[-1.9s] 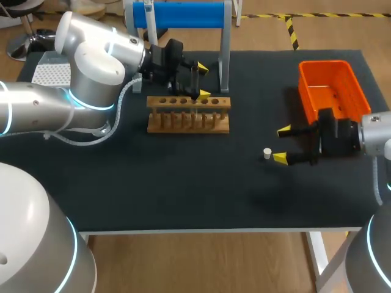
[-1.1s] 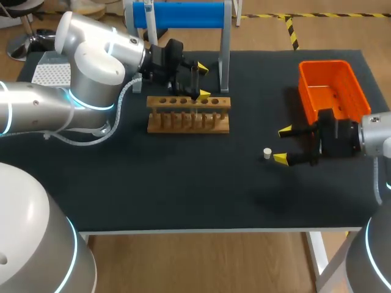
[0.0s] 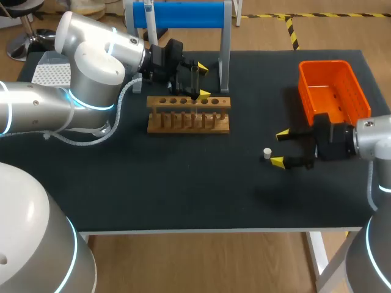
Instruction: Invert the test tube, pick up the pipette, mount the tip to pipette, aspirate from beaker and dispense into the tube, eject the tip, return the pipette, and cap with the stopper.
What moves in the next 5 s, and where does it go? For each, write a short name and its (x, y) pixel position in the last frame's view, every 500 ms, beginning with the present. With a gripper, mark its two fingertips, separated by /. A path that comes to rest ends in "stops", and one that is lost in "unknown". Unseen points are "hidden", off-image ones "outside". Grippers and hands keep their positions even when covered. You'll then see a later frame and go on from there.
robot's right gripper: (270, 160)/(275, 139) (267, 165)/(273, 145) (266, 165)/(273, 146) (264, 163)/(271, 148) (263, 162)/(269, 148) (262, 161)/(268, 148) (262, 159)/(266, 149) stops

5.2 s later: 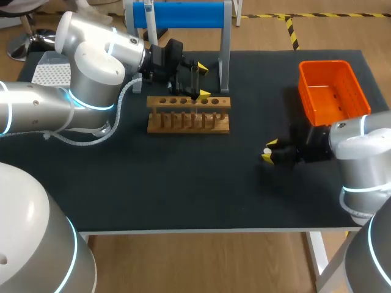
small white stopper: (267, 153) (267, 153) (267, 153) (267, 153) (266, 139) (268, 114) (276, 111) (266, 92) (236, 65) (224, 61) (221, 61)
robot's right gripper: (261, 157)/(265, 149) (262, 157)/(266, 149) (263, 156)/(266, 150) (263, 155)/(265, 152) (262, 144)/(263, 141) (265, 113)/(267, 109) (273, 112)/(274, 108) (263, 93)/(265, 89) (231, 65)/(233, 61) (220, 62)/(221, 58) (220, 62)/(221, 58)

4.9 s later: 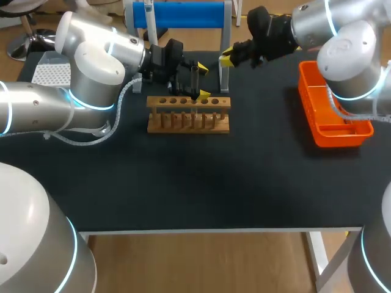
small white stopper: (223, 61) (214, 60) (205, 58) (197, 58) (195, 59) (194, 62) (195, 63) (195, 65) (195, 66) stops
robot's right gripper: (220, 62)/(221, 58) (211, 61)/(213, 57) (200, 60)/(201, 56) (193, 59)/(194, 55) (192, 60)/(193, 56) (191, 62)/(192, 59) (191, 64)/(192, 60) (191, 67)/(192, 64) (192, 68)/(193, 64) (193, 71)/(194, 67) (196, 73)/(197, 68)

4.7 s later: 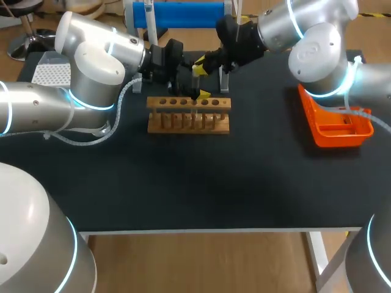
robot's left gripper: (208, 73)/(210, 94) (208, 73)/(210, 94) (208, 73)/(210, 94) (208, 73)/(210, 94) (207, 72)/(209, 93) (198, 69)/(201, 91) (177, 69)/(182, 90) (169, 70)/(175, 92) stops
robot's right gripper: (193, 72)/(194, 68) (199, 75)/(201, 66) (202, 78)/(205, 59) (217, 74)/(215, 53) (218, 74)/(214, 52) (216, 74)/(212, 51) (212, 76)/(207, 53) (202, 70)/(198, 52) (191, 56)/(191, 53) (187, 59)/(187, 59) (188, 63)/(188, 63)

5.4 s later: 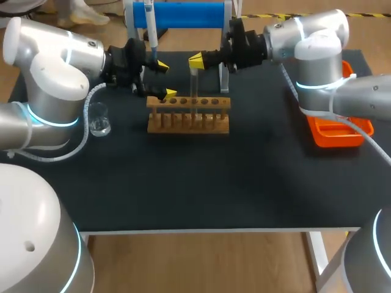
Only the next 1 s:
robot's right gripper: (187, 64)/(187, 64) (189, 62)/(189, 62) (197, 51)/(196, 39)

